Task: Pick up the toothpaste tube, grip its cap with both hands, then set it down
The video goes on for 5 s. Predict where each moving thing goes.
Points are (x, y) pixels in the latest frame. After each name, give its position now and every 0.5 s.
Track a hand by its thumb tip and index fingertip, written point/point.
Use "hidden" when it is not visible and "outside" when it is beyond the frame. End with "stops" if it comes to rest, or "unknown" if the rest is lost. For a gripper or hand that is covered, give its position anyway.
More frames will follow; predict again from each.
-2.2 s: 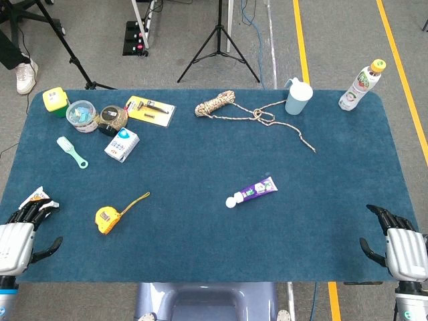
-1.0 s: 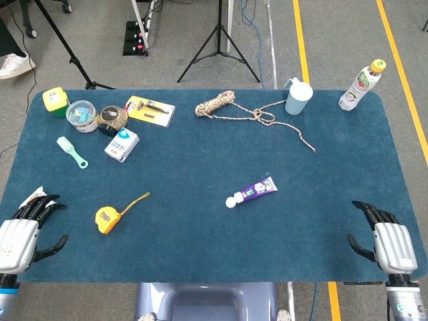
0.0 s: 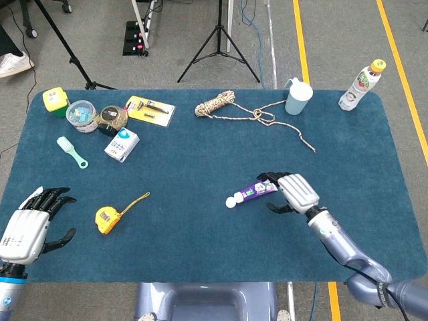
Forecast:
purple toothpaste tube: (253, 191) (253, 191) (253, 191) (253, 191) (252, 192) (251, 192) (253, 198) (259, 200) (260, 205) (254, 215) (241, 224)
left robot hand: (74, 229)/(76, 200) (67, 230)/(68, 201) (60, 231)/(60, 202) (55, 233)/(54, 203) (54, 233)/(53, 203) (53, 233)/(52, 204) (48, 234)/(46, 204) (54, 233)/(53, 203) (90, 230)/(95, 201) (141, 224)/(155, 197) (170, 214)/(192, 183)
right robot hand: (267, 204)/(257, 178) (258, 202)/(247, 180) (251, 200)/(240, 181) (246, 199)/(237, 182) (249, 199)/(241, 184) (250, 200)/(242, 186) (250, 202)/(245, 190) (255, 204)/(253, 191) (256, 209)/(255, 196) (250, 220)/(249, 206) (236, 229)/(235, 215)

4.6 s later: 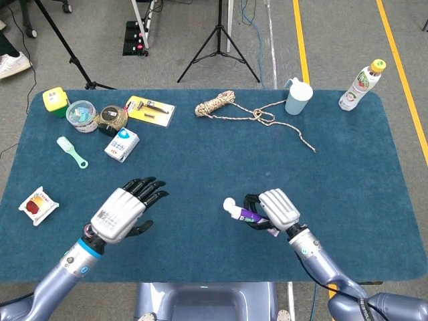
purple toothpaste tube: (251, 217) (239, 226) (227, 227) (223, 227) (223, 227) (224, 227) (225, 225) (226, 225) stops
left robot hand: (151, 221)/(168, 194) (175, 213)/(199, 181) (185, 214)/(210, 181) (192, 215)/(219, 183) (196, 216)/(223, 184) (198, 217)/(226, 184) (199, 214)/(228, 179) (200, 212)/(228, 178) (204, 213)/(231, 181) (205, 213)/(231, 184) (200, 215)/(223, 182)
right robot hand: (247, 223)/(246, 209) (233, 230)/(233, 216) (221, 231)/(221, 216) (216, 230)/(216, 215) (214, 230)/(214, 215) (213, 229)/(213, 215) (216, 229)/(216, 214) (219, 230)/(219, 215) stops

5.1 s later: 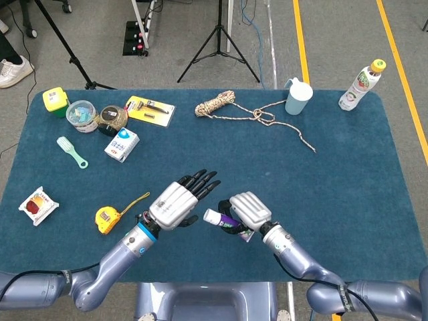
purple toothpaste tube: (229, 223) (227, 225) (222, 225) (220, 224) (221, 222) (220, 223) (222, 223) (222, 223) (222, 223) (226, 221) (240, 215)
left robot hand: (197, 217)/(220, 181) (205, 217)/(211, 177) (219, 217)/(225, 181) (225, 218)/(231, 184) (228, 218)/(233, 183) (227, 216)/(233, 180) (231, 216)/(235, 179) (233, 211)/(237, 176) (234, 207)/(238, 173) (229, 204)/(233, 169) (207, 195)/(211, 156)
right robot hand: (221, 227)/(221, 214) (218, 228)/(218, 214) (212, 228)/(213, 213) (211, 227)/(212, 211) (211, 225)/(211, 209) (211, 225)/(212, 209) (213, 224)/(214, 207) (210, 221)/(213, 205) (209, 220)/(213, 203) (214, 219)/(217, 203) (229, 216)/(231, 202)

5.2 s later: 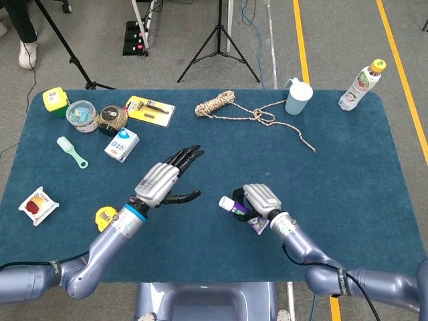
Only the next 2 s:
purple toothpaste tube: (244, 213) (250, 203) (255, 199) stops
left robot hand: (199, 192)/(204, 152) (179, 191)/(181, 150) (145, 195)/(140, 162) (96, 210)/(83, 185) (76, 223)/(62, 196)
right robot hand: (235, 215)/(235, 202) (232, 209)/(235, 177) (272, 198)/(275, 179) (324, 199)/(329, 193) (346, 209)/(350, 203)

